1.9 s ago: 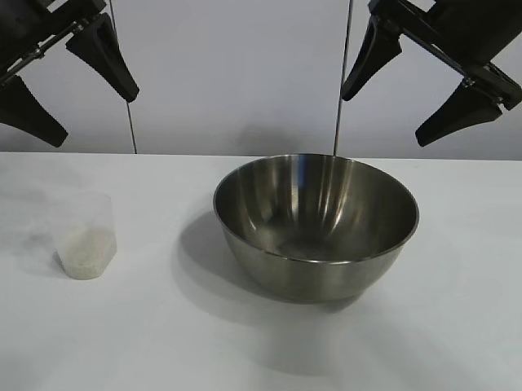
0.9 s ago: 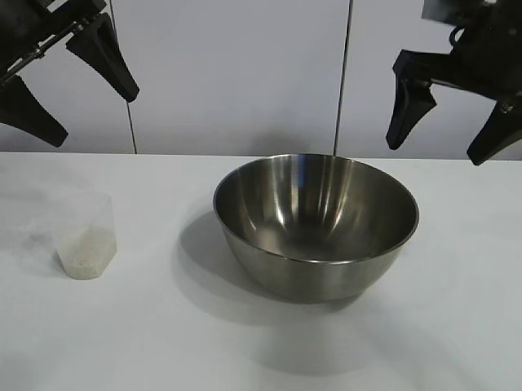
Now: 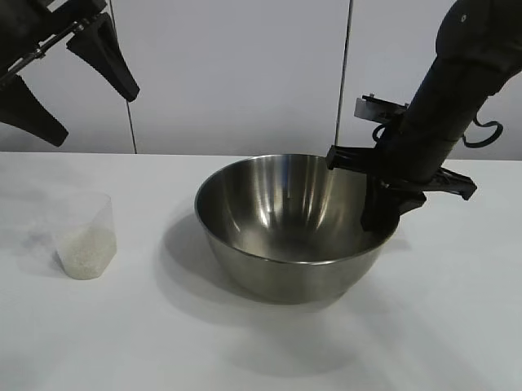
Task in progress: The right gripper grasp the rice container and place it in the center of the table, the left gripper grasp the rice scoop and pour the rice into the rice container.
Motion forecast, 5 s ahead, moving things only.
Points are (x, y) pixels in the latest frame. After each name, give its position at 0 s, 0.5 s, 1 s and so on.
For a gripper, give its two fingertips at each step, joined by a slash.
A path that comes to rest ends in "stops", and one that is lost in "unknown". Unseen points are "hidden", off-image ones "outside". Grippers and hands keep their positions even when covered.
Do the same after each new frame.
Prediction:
stainless steel bowl: (297, 227) (280, 207) (257, 225) (249, 237) stops
left gripper: (134, 99)/(61, 144) (134, 99)/(61, 144) (134, 99)/(61, 144) (134, 99)/(61, 144) (134, 99)/(61, 144) (134, 99)/(61, 144) (134, 99)/(61, 144) (134, 99)/(61, 144) (134, 99)/(61, 144) (126, 85)/(53, 125) (107, 53)/(35, 82)
right gripper: (369, 229)/(387, 226) (360, 212)/(377, 208) (339, 224)/(356, 219) (331, 233)/(348, 228) (308, 187)/(358, 191) (385, 105)/(456, 112) outside outside outside outside outside

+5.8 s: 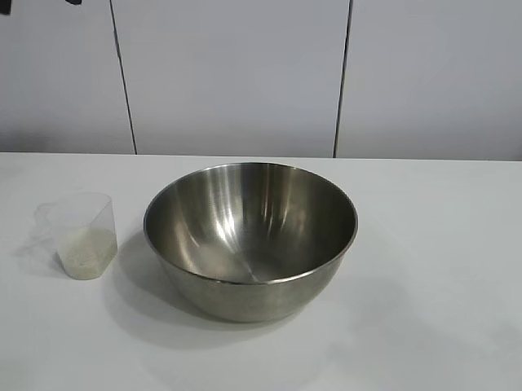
clear plastic rice scoop: (82, 235) (82, 235) (82, 235) (82, 235) (82, 235) (83, 235) (88, 232) (81, 229) (86, 212) (111, 135) (155, 124)
left gripper: (77, 2)/(6, 13) (47, 108)/(8, 126) (18, 224)/(15, 253) (33, 235)/(30, 263) (49, 245)/(45, 274) (56, 242)/(56, 268) (64, 226)/(63, 252) (57, 215)/(69, 245) (63, 191)/(76, 226) (92, 106)/(95, 152) (151, 89)/(144, 129)

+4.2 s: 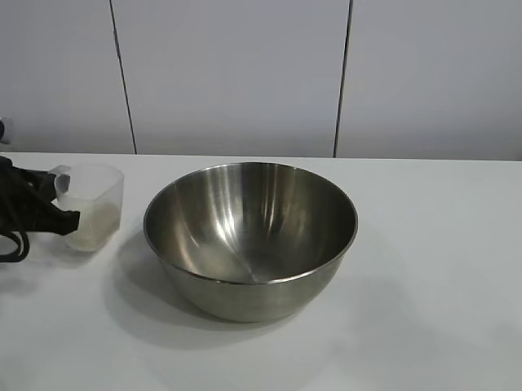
clear plastic rice scoop: (90, 205) (122, 107) (170, 132) (218, 158) (229, 160) (213, 159) (212, 159) (259, 147) (266, 71) (135, 109) (100, 162)
left gripper: (68, 182)/(78, 218) (105, 76)/(104, 125) (173, 95)/(163, 131) (241, 114)/(221, 137) (261, 115)/(237, 135) (256, 132)/(224, 141) (258, 136)/(222, 141) (286, 98)/(256, 114) (254, 27)/(247, 73) (107, 84)/(113, 121) (73, 142)/(82, 172)

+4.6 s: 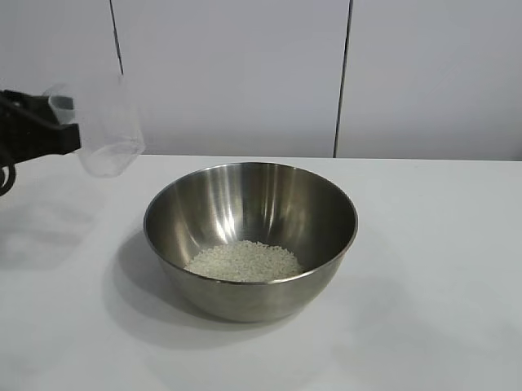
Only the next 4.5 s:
clear plastic rice scoop: (101, 125) (99, 172) (97, 219) (100, 237) (113, 239) stops
left gripper: (72, 103)/(79, 136) (73, 151)/(82, 181) (75, 199)/(86, 226) (80, 222)/(82, 247) (72, 252)/(58, 286) (43, 216)/(27, 252) outside outside outside outside

